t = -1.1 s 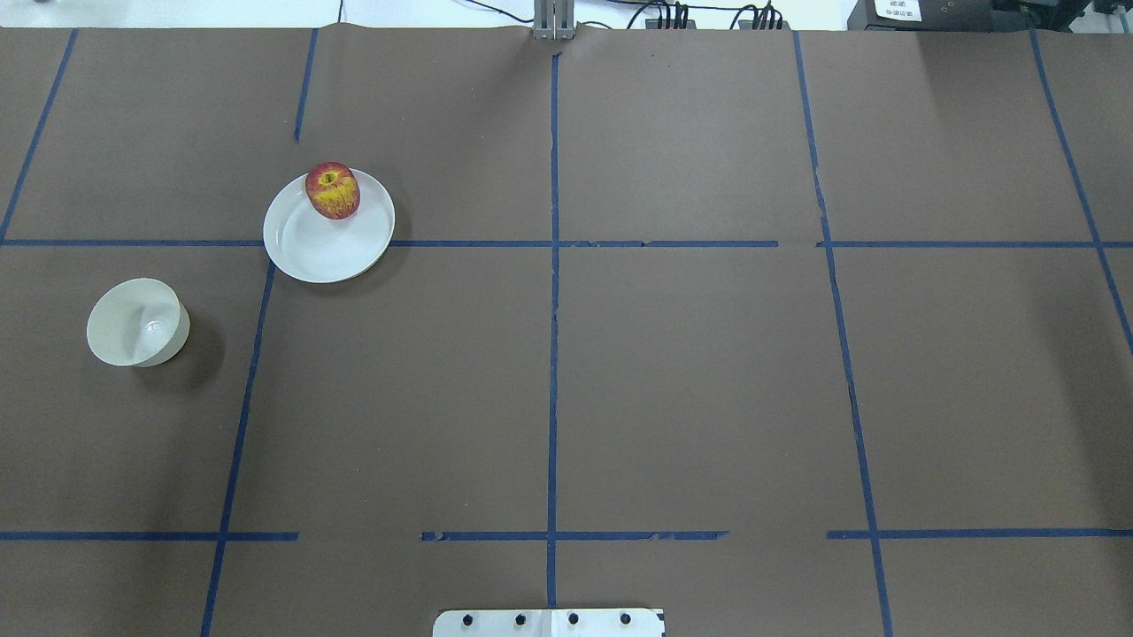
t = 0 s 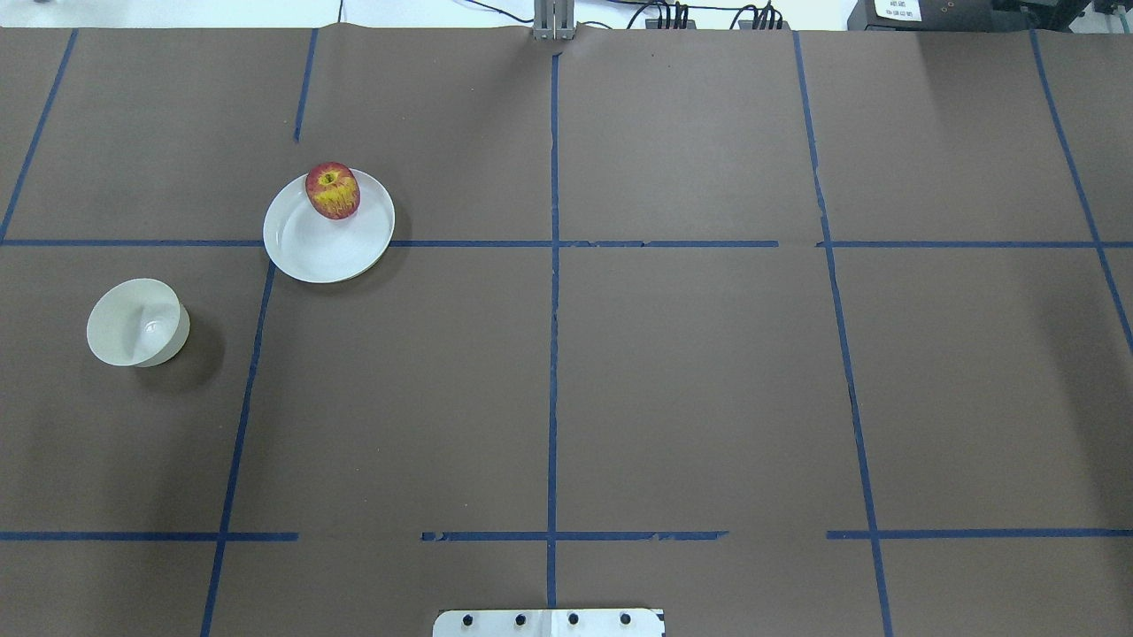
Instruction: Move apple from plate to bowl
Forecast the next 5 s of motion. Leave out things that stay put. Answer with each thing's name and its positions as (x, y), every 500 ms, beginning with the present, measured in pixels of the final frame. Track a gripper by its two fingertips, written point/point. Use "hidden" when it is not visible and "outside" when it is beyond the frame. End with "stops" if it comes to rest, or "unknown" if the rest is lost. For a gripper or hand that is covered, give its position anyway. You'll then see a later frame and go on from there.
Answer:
red and yellow apple: (333, 191) (333, 191) (333, 191) (333, 191) (333, 191) (333, 191) (333, 191) (317, 178) (256, 163) (143, 193) (80, 225)
robot's left gripper: outside outside (125, 128)/(195, 129) (240, 154)/(307, 149) (280, 173)/(342, 165) (293, 192)/(354, 184) (300, 203)/(359, 196) (305, 194)/(349, 189) (236, 159)/(284, 156) (108, 169)/(164, 173) (31, 247)/(88, 248)

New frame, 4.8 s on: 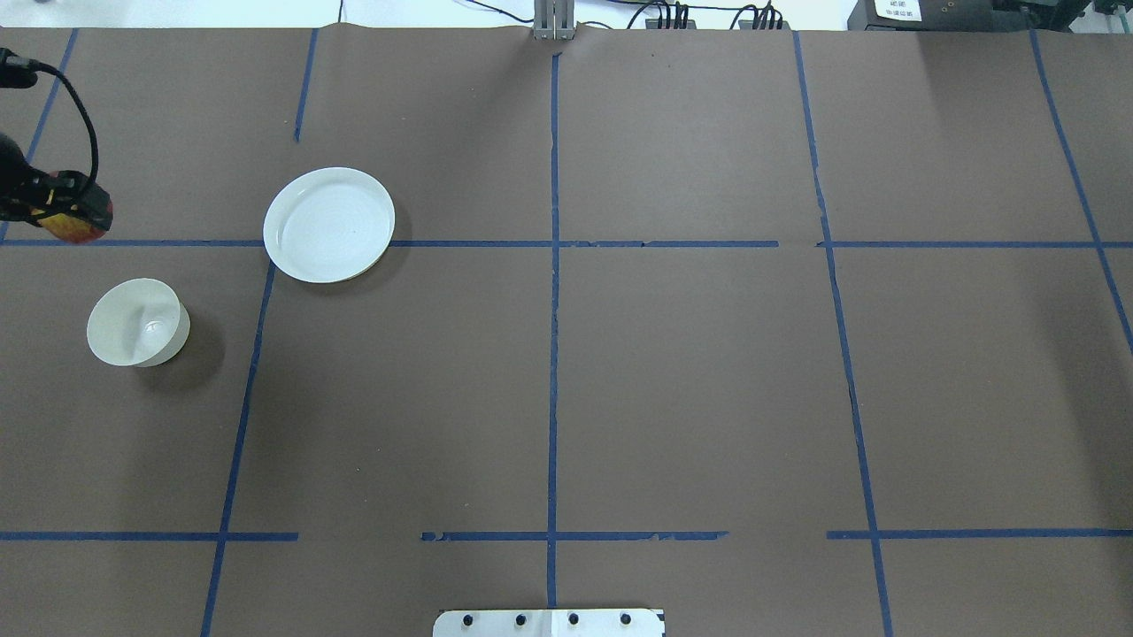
red and yellow apple: (73, 212) (93, 245) (114, 278) (134, 311) (139, 316) stops
robot's left gripper: (47, 219)/(106, 222) (56, 289)/(109, 287) (98, 324)/(149, 320) (110, 326)/(160, 321) (109, 325)/(163, 321) (96, 324)/(163, 319) outside/(66, 292) outside outside stops

